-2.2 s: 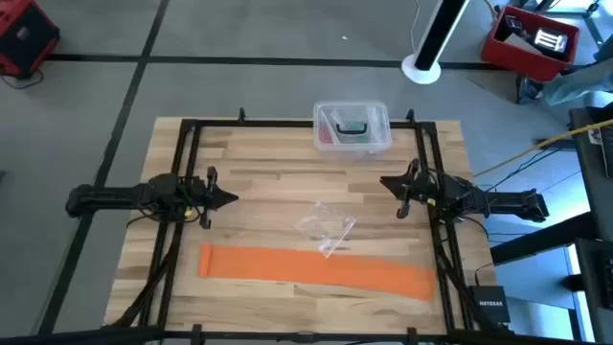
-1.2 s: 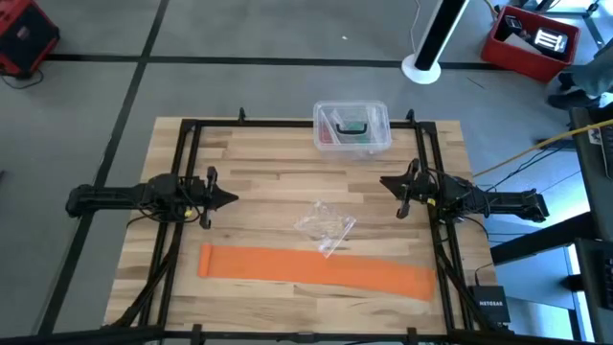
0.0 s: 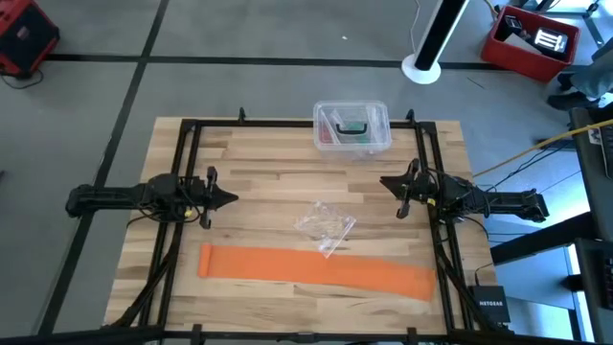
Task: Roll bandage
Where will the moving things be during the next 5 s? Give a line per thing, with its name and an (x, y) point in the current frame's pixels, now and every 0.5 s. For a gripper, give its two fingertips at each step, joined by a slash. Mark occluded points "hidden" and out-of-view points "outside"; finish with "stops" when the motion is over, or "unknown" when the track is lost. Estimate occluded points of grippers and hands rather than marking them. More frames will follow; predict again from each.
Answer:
robot's left gripper: (239, 199)/(239, 199) (227, 177)/(227, 177) (248, 174)/(248, 174) (239, 226)/(239, 226) (218, 282)/(218, 282) (199, 290)/(199, 291) (195, 294)/(202, 301) (197, 284)/(202, 289) (200, 272)/(204, 276) (197, 268)/(200, 271) (201, 268)/(206, 273)

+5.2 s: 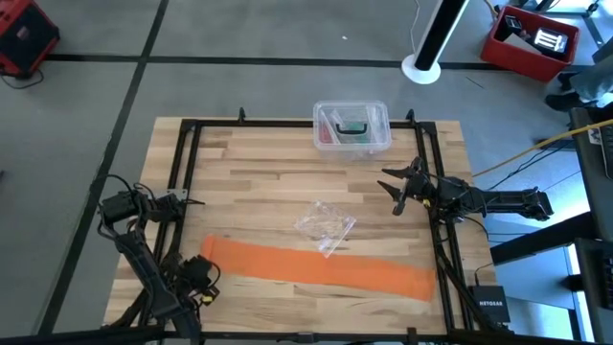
orange bandage: (318, 267) (319, 267) (319, 266) (319, 266) (319, 266) (320, 266) (321, 266) (321, 265) (323, 263) (325, 261) (328, 254)
robot's left gripper: (199, 263)/(206, 270) (201, 258)/(205, 262) (195, 261)/(203, 267) (195, 256)/(203, 263) (201, 255)/(208, 263) (197, 251)/(204, 258) (202, 247)/(209, 255) (203, 242)/(211, 249) (211, 228)/(217, 232) (226, 220)/(226, 221) (245, 194)/(245, 194)

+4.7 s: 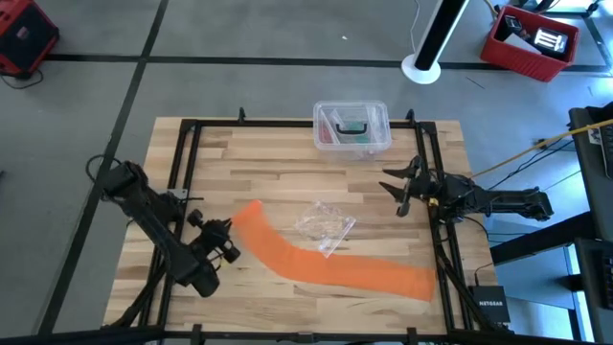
orange bandage: (327, 261) (329, 249) (320, 221) (312, 200) (310, 210) (315, 222) (316, 221) (316, 221) (319, 223) (323, 228) (326, 230)
clear plastic bag: (326, 227) (326, 227) (331, 216) (335, 208) stops
robot's left gripper: (233, 219)/(233, 219) (253, 178)/(253, 178) (271, 155)/(271, 155) (254, 125)/(254, 125) (274, 138)/(274, 138) (277, 151)/(277, 151) (278, 156)/(278, 156) (279, 154)/(279, 154) (275, 144)/(275, 144) (281, 162)/(281, 162) (288, 185)/(288, 185)
robot's right gripper: (379, 183)/(382, 172) (377, 188)/(378, 175) (368, 175)/(369, 161) (361, 159)/(363, 139) (338, 186)/(339, 172) (321, 193)/(321, 178) (311, 204)/(308, 189) (307, 203)/(307, 198) (324, 227)/(324, 226) (321, 230)/(320, 230) (318, 186)/(318, 186)

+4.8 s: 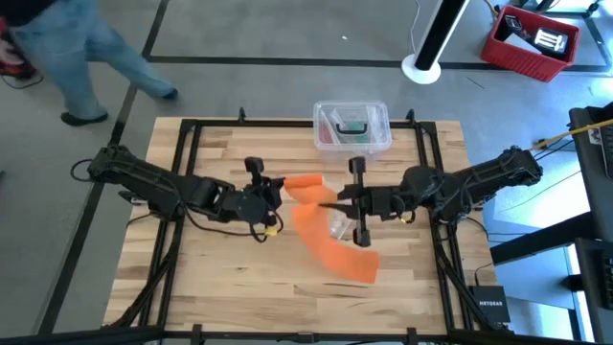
orange bandage: (326, 232) (324, 228) (316, 221) (318, 222) (316, 224) (315, 225) (315, 225) (315, 223) (316, 224) (317, 227) (319, 231)
robot's left gripper: (284, 179)/(284, 179) (289, 188)/(289, 188) (271, 162)/(271, 162) (275, 168)/(275, 168) (272, 168)/(272, 168) (273, 174)/(273, 174) (273, 175)/(273, 175) (269, 164)/(269, 164) (284, 178)/(284, 178) (294, 200)/(294, 200) (292, 205)/(292, 205)
robot's right gripper: (320, 204)/(320, 203) (309, 184)/(309, 183) (317, 219)/(317, 218) (321, 214)/(320, 202) (320, 209)/(320, 194) (313, 204)/(313, 190) (303, 209)/(302, 200) (312, 238)/(312, 238) (310, 235)/(310, 235) (300, 192)/(300, 191) (300, 181)/(300, 177)

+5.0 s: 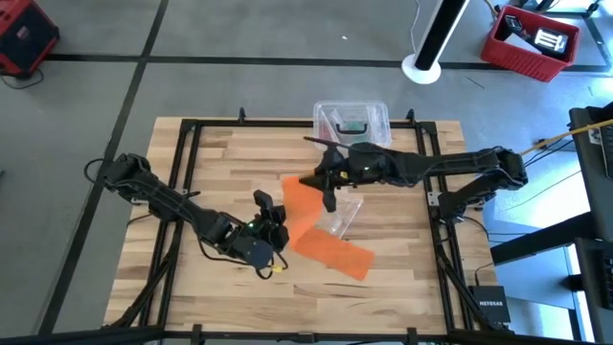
orange bandage: (319, 231) (318, 230) (319, 234) (324, 241) (324, 242) (327, 241) (328, 238) (329, 235) (324, 225) (317, 201) (310, 199)
robot's left gripper: (292, 205)/(292, 205) (289, 208)/(289, 208) (292, 214)/(292, 215) (291, 214)/(291, 214) (292, 215)/(292, 215) (298, 215)/(298, 215) (301, 210)/(301, 210) (298, 205)/(298, 205) (299, 214)/(299, 214) (294, 237)/(294, 237) (294, 241)/(294, 241)
robot's right gripper: (300, 181)/(300, 177) (299, 195)/(303, 178) (299, 200)/(303, 183) (320, 200)/(323, 183) (345, 223)/(344, 205) (329, 230)/(329, 213) (316, 236)/(314, 225) (323, 245)/(323, 244) (321, 203)/(321, 202) (319, 145)/(319, 144) (297, 153)/(297, 151)

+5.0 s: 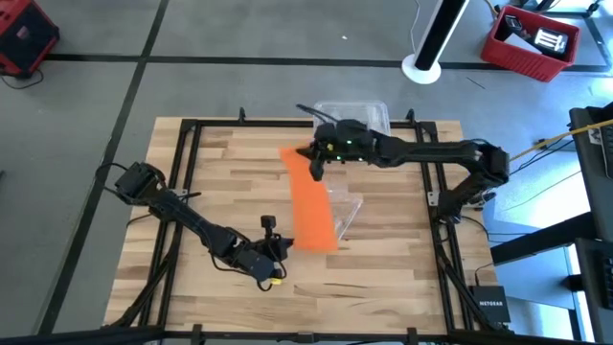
orange bandage: (310, 199) (312, 217) (312, 213) (307, 216) (307, 216) (308, 216) (313, 220) (318, 239) (320, 234) (307, 201) (308, 196)
clear plastic bag: (335, 208) (335, 208) (335, 208) (335, 208) (335, 208) (335, 208) (336, 208) (342, 216) (349, 216) stops
robot's left gripper: (294, 241)/(294, 241) (291, 252)/(291, 252) (295, 250)/(295, 250) (299, 241)/(299, 241) (301, 239)/(301, 239) (302, 239)/(302, 239) (301, 242)/(301, 242) (300, 253)/(300, 253) (290, 212)/(290, 212) (280, 196)/(280, 196) (275, 185)/(275, 185)
robot's right gripper: (297, 153)/(297, 151) (315, 184)/(318, 174) (319, 185)/(321, 173) (344, 224)/(340, 209) (349, 249)/(348, 234) (339, 250)/(338, 242) (333, 230)/(333, 230) (341, 194)/(341, 192) (356, 201)/(359, 187) (352, 189)/(354, 169) (346, 202)/(344, 182)

